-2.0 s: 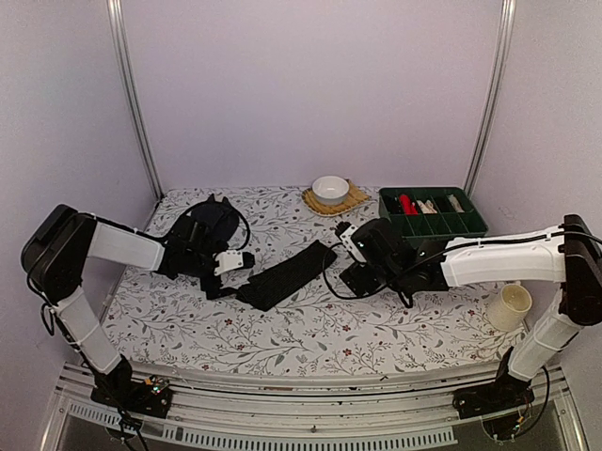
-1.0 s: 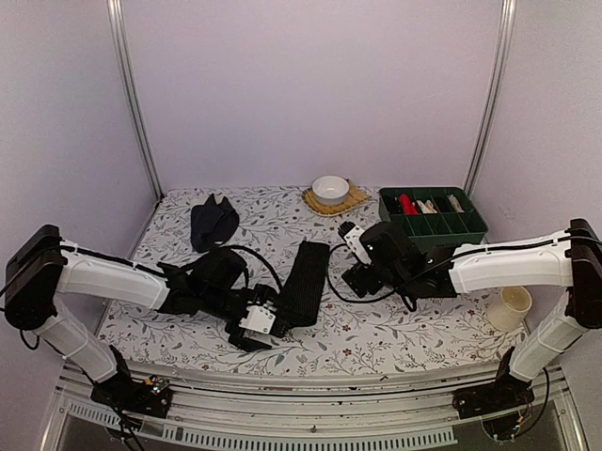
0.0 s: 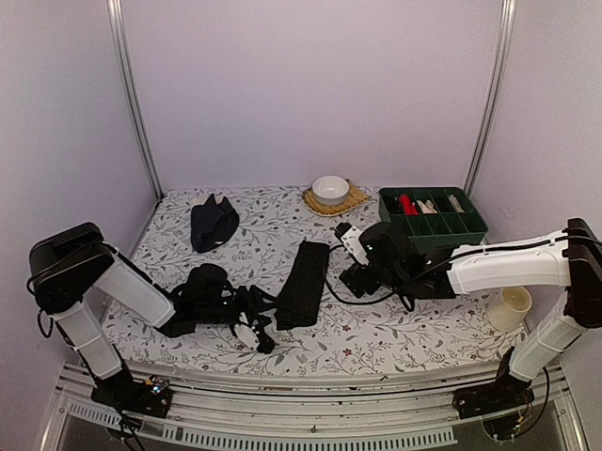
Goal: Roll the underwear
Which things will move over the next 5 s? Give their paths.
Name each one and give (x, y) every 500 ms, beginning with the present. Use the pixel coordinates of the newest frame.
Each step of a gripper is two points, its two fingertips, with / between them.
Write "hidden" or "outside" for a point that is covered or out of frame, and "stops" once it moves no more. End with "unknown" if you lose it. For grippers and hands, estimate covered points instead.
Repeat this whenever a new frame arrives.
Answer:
robot's left gripper: (279, 303)/(269, 320) (284, 308)/(275, 322) (282, 323)/(276, 332) (283, 318)/(276, 331) (280, 321)/(277, 326) (284, 326)/(284, 326) (283, 331)/(283, 331) (285, 324)/(284, 324) (284, 318)/(284, 318) stops
robot's right gripper: (345, 272)/(374, 243) (344, 272)/(374, 243) (341, 273)/(370, 244) (333, 284)/(359, 251) (332, 284)/(358, 251) (321, 318)/(338, 279) (310, 340)/(318, 300) (308, 350)/(311, 316) (299, 346)/(302, 321) (298, 335)/(301, 318) (300, 326)/(300, 325)

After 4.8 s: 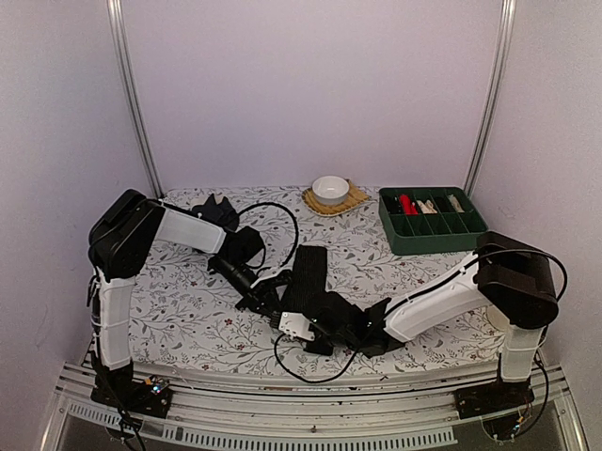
robot's left gripper: (284, 318)/(284, 318) (284, 309)/(275, 320) (259, 286)/(249, 308) (251, 312)/(245, 325) (267, 321)/(261, 330) (283, 311)/(275, 318) (287, 304)/(280, 310) (287, 299)/(284, 302) (281, 303)/(280, 304) stops
robot's right gripper: (300, 325)/(301, 323) (299, 327)/(299, 326) (298, 317)/(298, 316) (298, 315)/(298, 314) (300, 314)/(300, 314) (300, 314)/(301, 314) (301, 314)/(301, 314) (301, 314)/(301, 314) (304, 311)/(310, 305) (310, 319)/(318, 299) (314, 323)/(321, 300)

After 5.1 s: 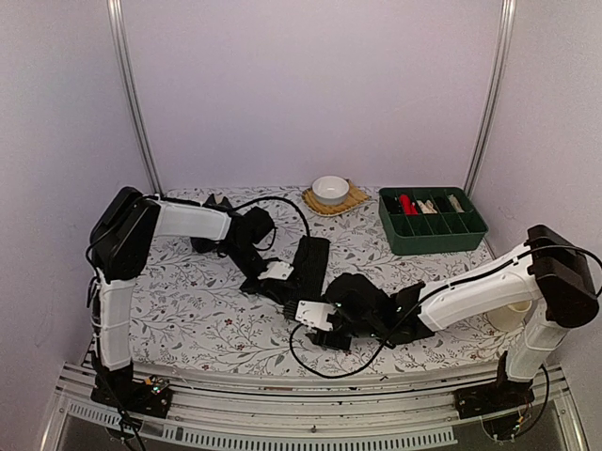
black pinstriped underwear: (306, 273) (306, 273) (306, 272) (306, 272) (306, 272) (305, 275) (300, 280) (297, 283) (297, 286) stops
robot's left gripper: (282, 301)/(281, 302) (282, 301)/(281, 302) (281, 302)/(281, 302) (280, 303)/(280, 303) (280, 303)/(279, 304) (275, 298)/(265, 313) (250, 288)/(240, 312) (251, 304)/(242, 326) (272, 311)/(261, 330) (284, 304)/(273, 322) (281, 310)/(278, 314)
robot's right gripper: (308, 333)/(314, 309) (292, 333)/(293, 310) (298, 320)/(300, 300) (299, 313)/(303, 296) (299, 309)/(301, 302) (296, 314)/(296, 312) (296, 314)/(296, 313) (292, 315)/(292, 314) (292, 320)/(293, 320) stops

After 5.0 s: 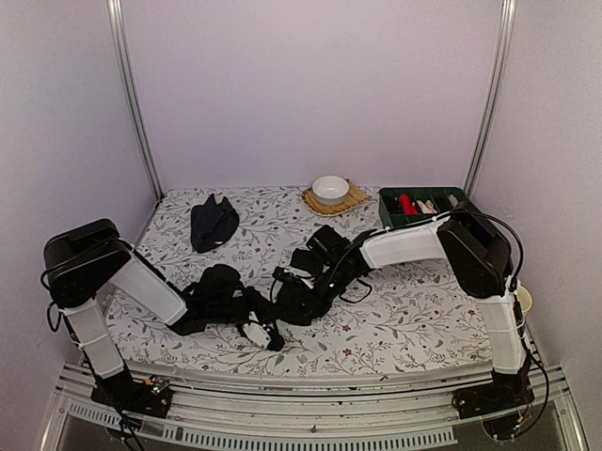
black pinstriped underwear: (298, 288) (303, 286) (304, 284) (303, 283) (303, 282) (303, 283) (302, 285) (299, 288) (295, 293) (291, 302) (290, 304)
robot's left gripper: (281, 310)/(279, 314) (284, 309)/(283, 311) (285, 311)/(284, 313) (284, 311)/(283, 313) (282, 314)/(281, 315) (281, 314)/(280, 316) (280, 313)/(273, 322) (261, 299)/(246, 324) (243, 303)/(233, 331) (255, 314)/(245, 337) (271, 314)/(261, 333)
robot's right gripper: (293, 322)/(293, 321) (302, 318)/(307, 307) (319, 340)/(326, 315) (303, 345)/(307, 317) (299, 325)/(303, 301) (298, 321)/(299, 304) (297, 318)/(298, 315) (294, 321)/(295, 319) (289, 327)/(289, 325) (285, 332)/(286, 331) (287, 332)/(288, 330)

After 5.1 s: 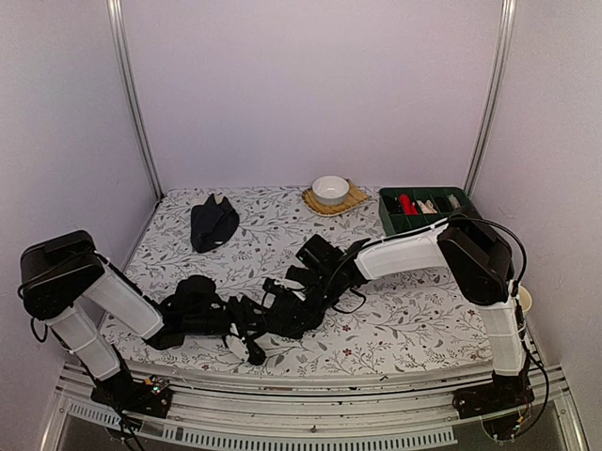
robot's left gripper: (273, 314)/(264, 330) (269, 324)/(268, 326) (275, 323)/(274, 325) (279, 324)/(278, 326) (277, 320)/(276, 322) (276, 318)/(275, 319) (276, 317)/(273, 321) (271, 297)/(255, 325) (252, 286)/(242, 326) (270, 316)/(257, 349) (278, 315)/(269, 339)
robot's right gripper: (287, 332)/(288, 330) (287, 332)/(288, 329) (297, 331)/(303, 317) (316, 346)/(323, 317) (305, 348)/(309, 319) (296, 332)/(298, 312) (293, 324)/(294, 319) (290, 324)/(291, 322) (288, 333)/(288, 330) (295, 333)/(295, 330) (289, 335)/(289, 332)

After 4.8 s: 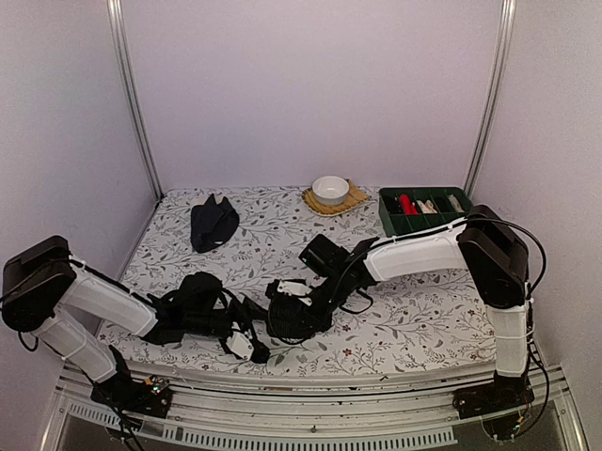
robot's left gripper: (276, 317)/(264, 345) (277, 322)/(272, 335) (278, 322)/(276, 327) (282, 317)/(280, 322) (283, 305)/(281, 309) (282, 314)/(281, 317) (282, 315)/(281, 319) (283, 316)/(281, 319) (283, 316)/(281, 319) (284, 313)/(278, 324) (281, 280)/(271, 310)
robot's right gripper: (293, 334)/(294, 332) (287, 335)/(288, 331) (289, 338)/(293, 323) (316, 329)/(323, 303) (303, 342)/(308, 311) (298, 334)/(302, 303) (292, 338)/(293, 313) (292, 330)/(294, 308) (293, 328)/(295, 309) (294, 323)/(294, 315) (294, 323)/(295, 316)

